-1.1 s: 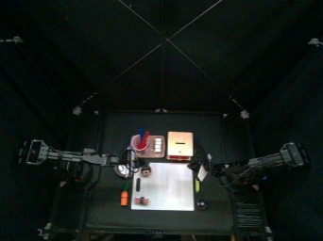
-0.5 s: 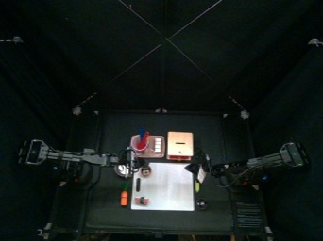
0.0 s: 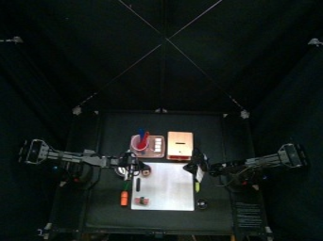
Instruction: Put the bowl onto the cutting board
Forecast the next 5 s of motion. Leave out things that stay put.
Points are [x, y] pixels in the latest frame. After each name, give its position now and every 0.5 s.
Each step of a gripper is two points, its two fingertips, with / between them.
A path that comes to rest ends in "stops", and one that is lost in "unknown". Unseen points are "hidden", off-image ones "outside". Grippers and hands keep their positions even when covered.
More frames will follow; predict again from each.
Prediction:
small metal bowl: [124, 167] [124, 167] [124, 167] [124, 167] [124, 167] [124, 167] [124, 167] [124, 166] [135, 167] [153, 170] [171, 173]
robot's left gripper: [147, 166]/[146, 171] [143, 165]/[142, 170] [140, 164]/[139, 169] [131, 155]/[132, 166] [120, 150]/[124, 159] [120, 152]/[124, 161] [122, 154]/[126, 162] [124, 156]/[125, 161] [123, 148]/[125, 153] [146, 155]/[147, 160] [171, 163]/[172, 167]
robot's right gripper: [184, 169]/[184, 167] [183, 170]/[183, 168] [181, 171]/[182, 168] [180, 173]/[181, 167] [180, 173]/[182, 167] [181, 173]/[182, 167] [181, 173]/[182, 166] [181, 172]/[182, 166] [181, 172]/[183, 166] [187, 168]/[189, 162] [192, 167]/[194, 162]

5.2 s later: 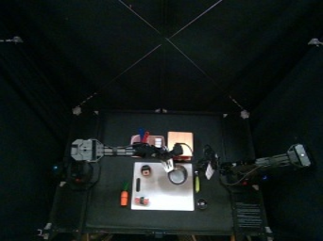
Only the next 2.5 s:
robot's left gripper: [177, 165]/[178, 169] [181, 165]/[182, 170] [181, 162]/[183, 170] [182, 159]/[184, 169] [177, 157]/[178, 167] [161, 157]/[162, 167]
robot's right gripper: [193, 169]/[195, 163] [197, 173]/[200, 168] stops

